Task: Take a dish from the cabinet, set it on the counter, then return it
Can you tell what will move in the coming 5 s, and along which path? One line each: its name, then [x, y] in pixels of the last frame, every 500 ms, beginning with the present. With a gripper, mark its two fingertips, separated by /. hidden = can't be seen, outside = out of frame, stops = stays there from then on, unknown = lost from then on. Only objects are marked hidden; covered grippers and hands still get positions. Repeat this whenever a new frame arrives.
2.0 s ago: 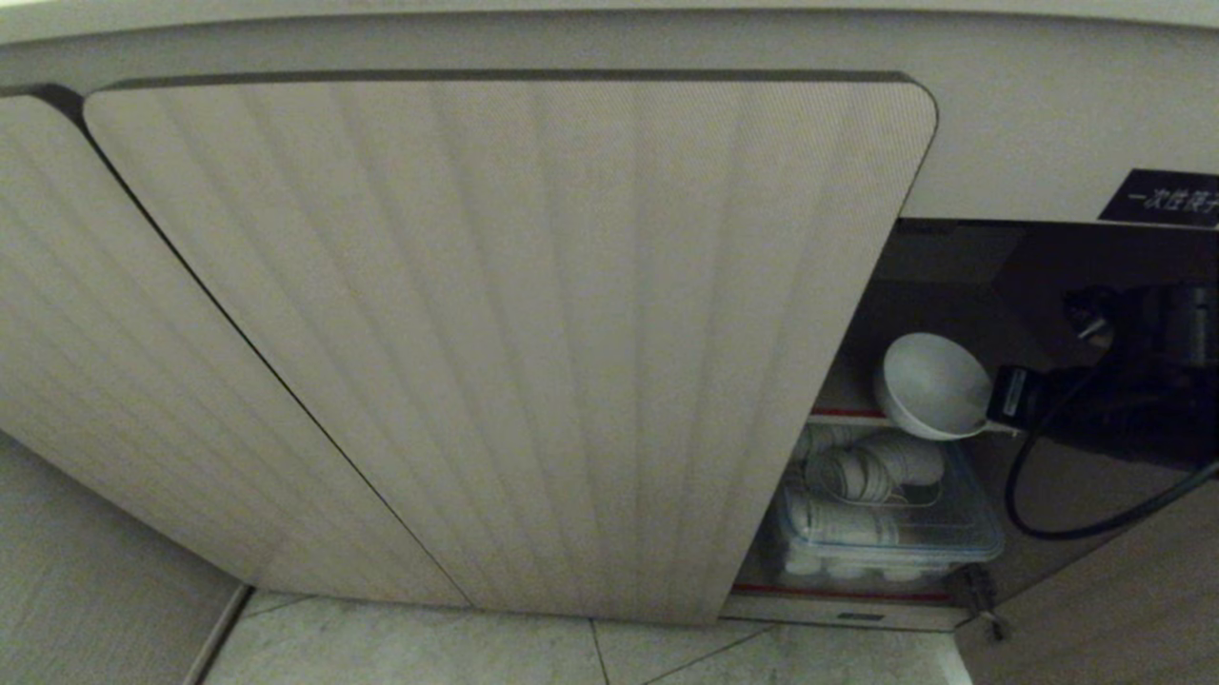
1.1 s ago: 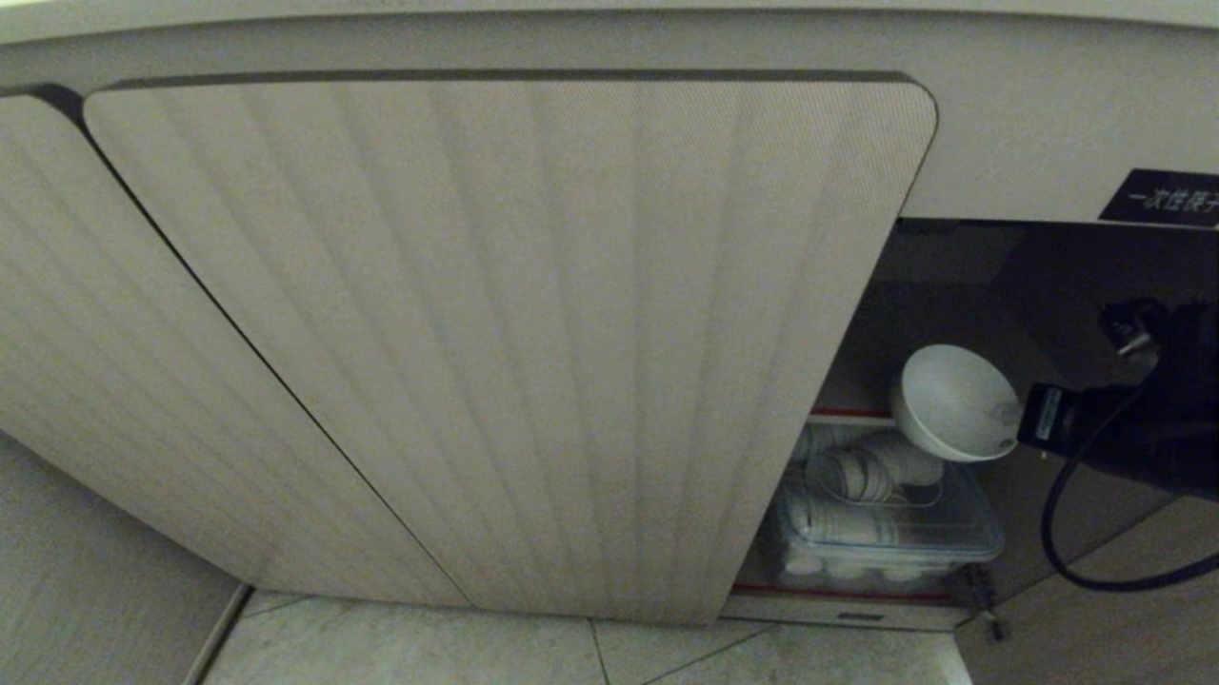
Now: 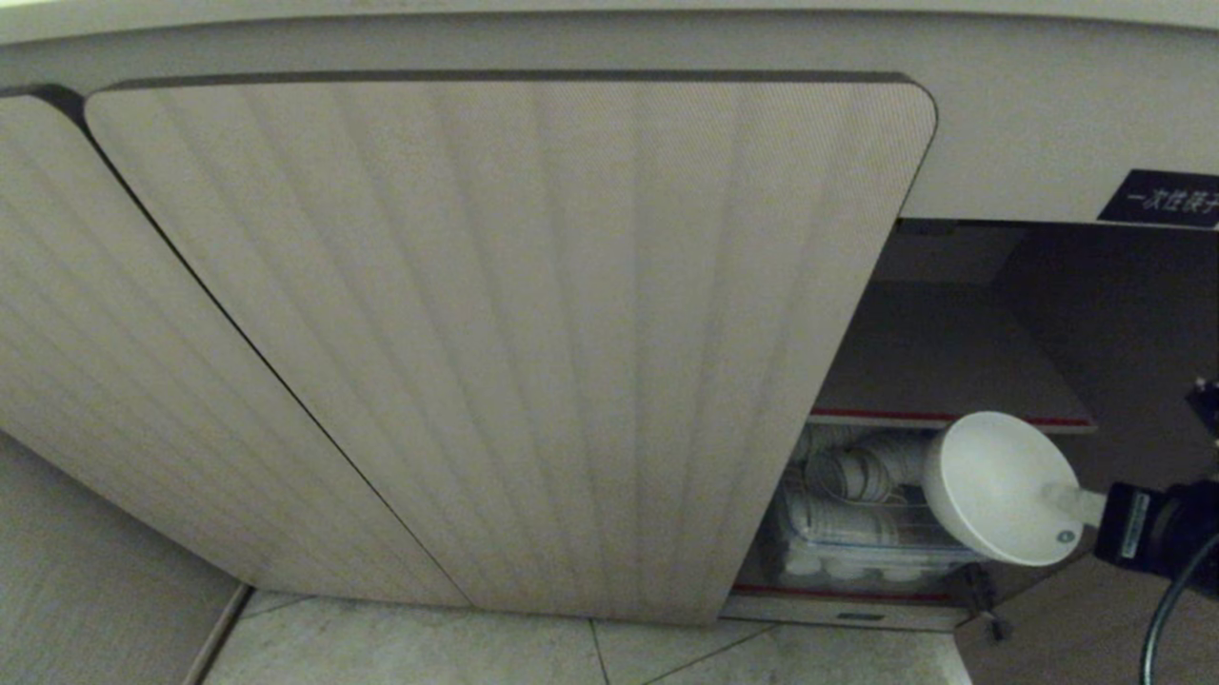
white bowl: [1004, 489] [1031, 551] [1048, 618] [1053, 665] [1065, 683] [1067, 683] [1070, 683] [1073, 683] stops
robot's right gripper: [1052, 493]/[1057, 494] [1086, 547]/[1090, 548] [1099, 601]/[1104, 601] [1107, 647]/[1112, 646] [1124, 683]/[1129, 683] outside outside outside outside stops

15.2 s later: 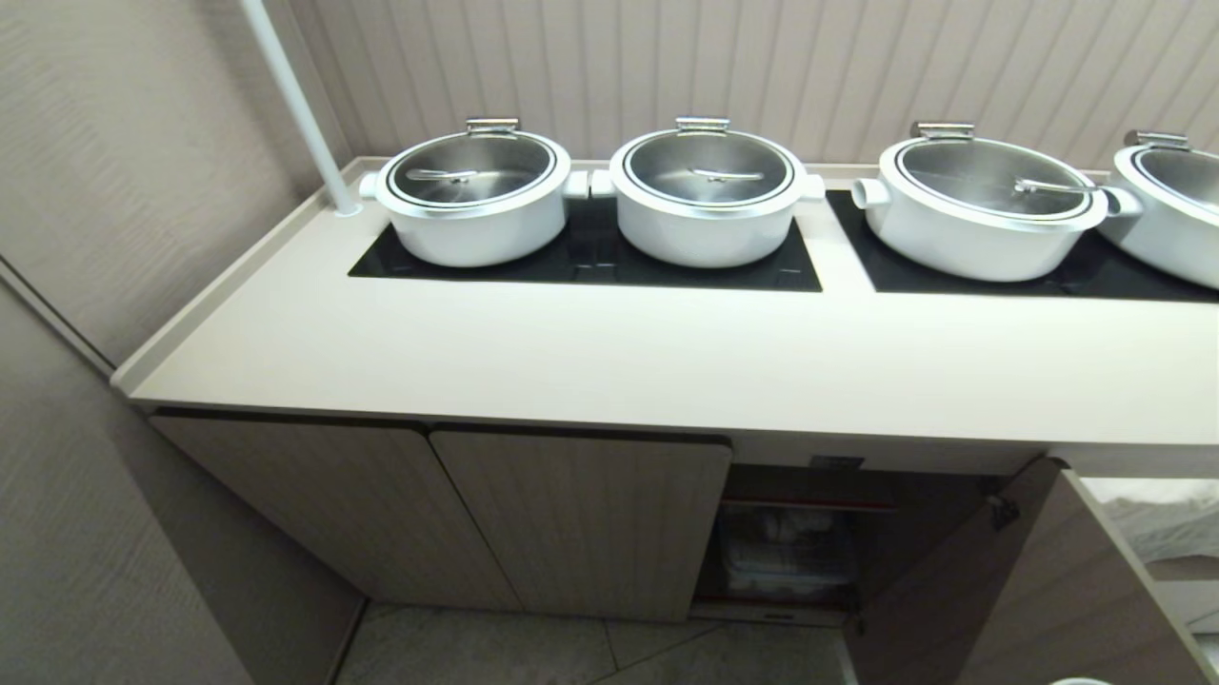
white bowl: [1093, 683] [1093, 683] [1093, 683] [1092, 683] [1084, 683] [1067, 666] [998, 563] [913, 453] [869, 380] [862, 357] [860, 356]
robot's right gripper: outside outside outside outside outside [1135, 682]/[1139, 680] [1037, 541]/[1041, 540] [941, 433]/[944, 433] [908, 377]/[912, 378] [901, 361]/[904, 361] [898, 362]/[901, 363]

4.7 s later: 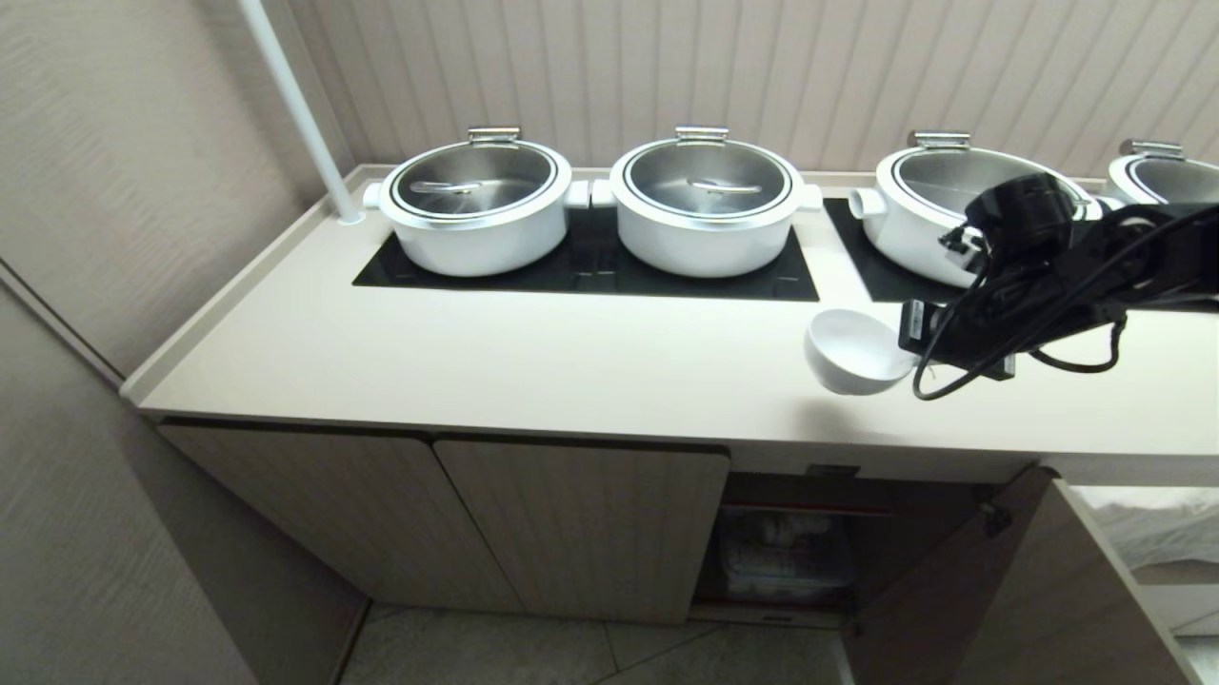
white bowl: [859, 352] [861, 357] [863, 367] [863, 374] stops
robot's right gripper: [901, 360]/[904, 361] [900, 365]/[903, 366] [905, 374]/[908, 375] [906, 380]/[909, 380] [902, 378]/[905, 379] [901, 379]/[904, 380] [881, 375]/[925, 386] [869, 370]/[936, 386] [865, 356]/[939, 367] [880, 330]/[962, 336] [932, 297]/[976, 298]

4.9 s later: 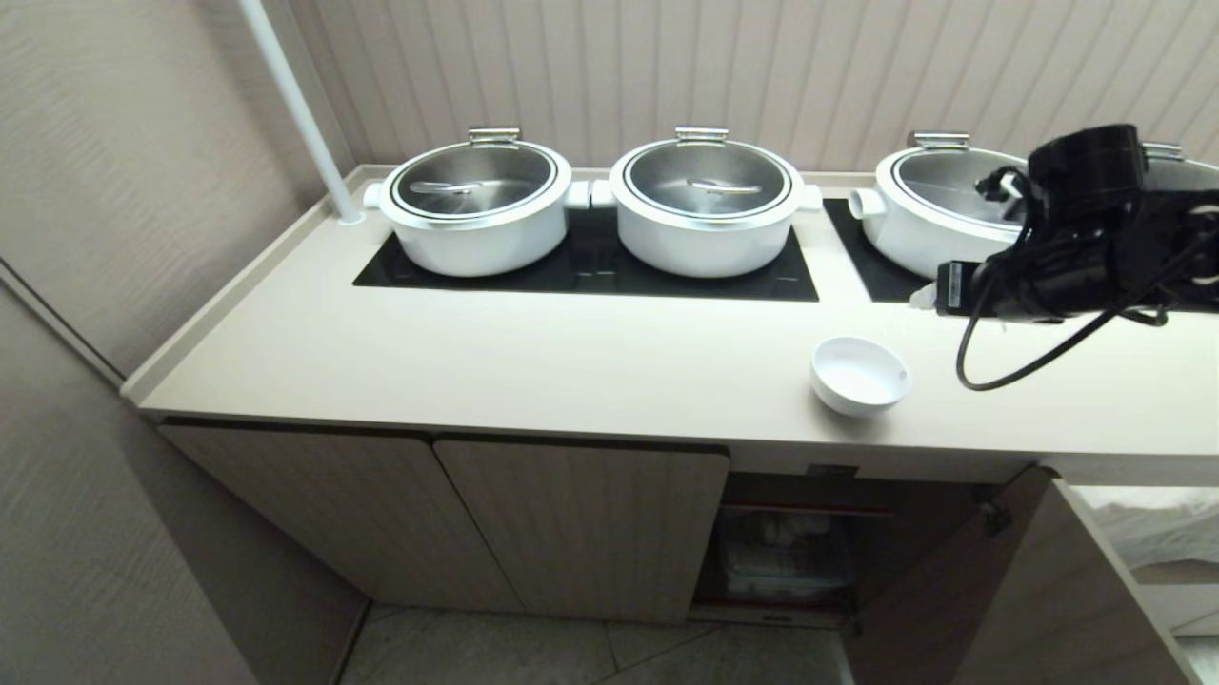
robot's right gripper: [915, 303]/[969, 306] [1004, 272]/[1008, 272] [1174, 329]/[1179, 330] outside outside outside outside stops

